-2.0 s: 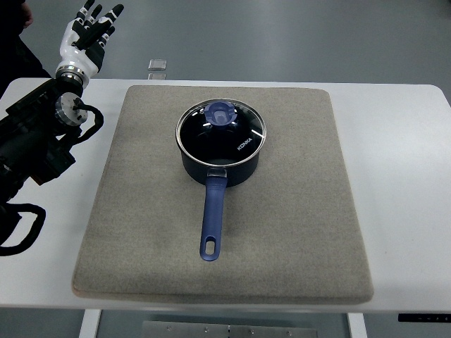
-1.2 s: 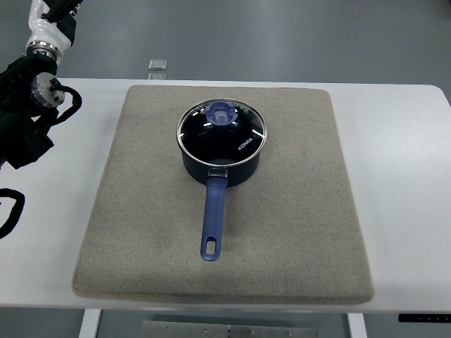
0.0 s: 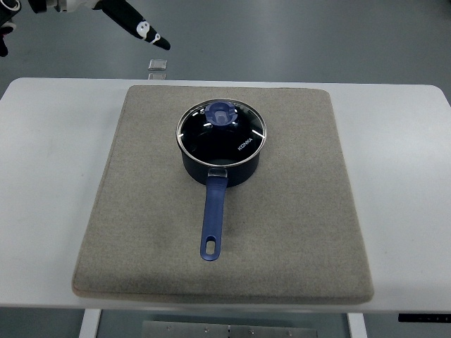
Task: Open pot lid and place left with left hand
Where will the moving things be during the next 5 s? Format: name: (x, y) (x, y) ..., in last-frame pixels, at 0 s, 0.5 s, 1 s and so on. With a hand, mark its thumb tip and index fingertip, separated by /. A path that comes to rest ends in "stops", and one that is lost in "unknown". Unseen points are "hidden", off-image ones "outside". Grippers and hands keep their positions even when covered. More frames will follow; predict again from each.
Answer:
white and black robot hand: (169, 49)/(204, 0) (169, 80)/(218, 24) (164, 99)/(220, 58) (196, 96)/(253, 57) (201, 102)/(259, 65) (197, 115)/(255, 79) (187, 123)/(245, 91) (183, 127)/(241, 98) (180, 130)/(238, 102) (183, 130)/(243, 108) (186, 131)/(246, 112)

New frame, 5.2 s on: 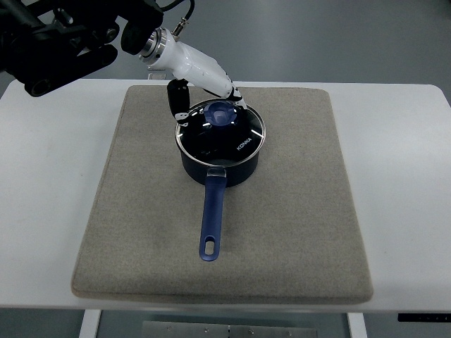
glass lid with blue knob: (221, 132) (218, 131) (217, 131) (217, 131) (217, 131) (217, 131) (218, 130) (219, 130) (219, 128) (222, 122) (211, 99)
white and black robot hand: (187, 132)/(246, 113) (182, 133)/(240, 115) (185, 131)/(244, 113) (187, 133)/(245, 114) (190, 133)/(244, 116) (196, 132)/(241, 117) (202, 130)/(239, 118) (206, 128)/(240, 117) (208, 126)/(242, 114) (211, 119)/(244, 109) (201, 96)/(229, 88)

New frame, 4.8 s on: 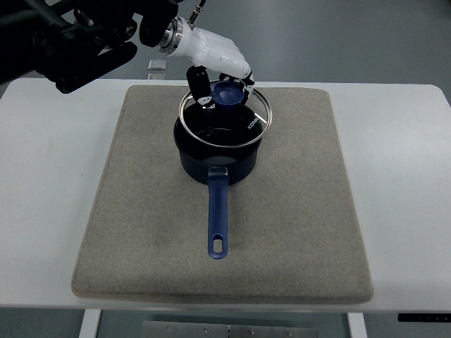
glass lid with blue knob: (225, 113) (189, 76) (131, 51) (118, 76) (105, 101) (111, 122) (129, 140) (140, 150) (139, 155) (142, 153) (144, 149)
white and black robot hand: (214, 111)/(245, 103) (180, 74)/(205, 64) (124, 48)/(147, 35) (111, 73)/(134, 61) (98, 98)/(121, 87) (104, 119)/(127, 109) (122, 138)/(145, 129) (133, 148)/(156, 139) (132, 153)/(154, 144) (135, 152)/(157, 142) (137, 148)/(159, 138)

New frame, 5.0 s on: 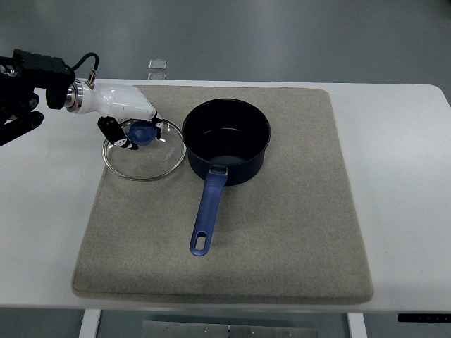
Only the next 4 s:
white and black robot hand: (137, 148)/(159, 138) (137, 155)/(163, 141) (133, 157)/(174, 134) (143, 129)/(181, 95) (154, 88)/(179, 48) (137, 51)/(144, 28) (121, 15)/(109, 8) (112, 0)/(93, 0) (123, 12)/(106, 6)

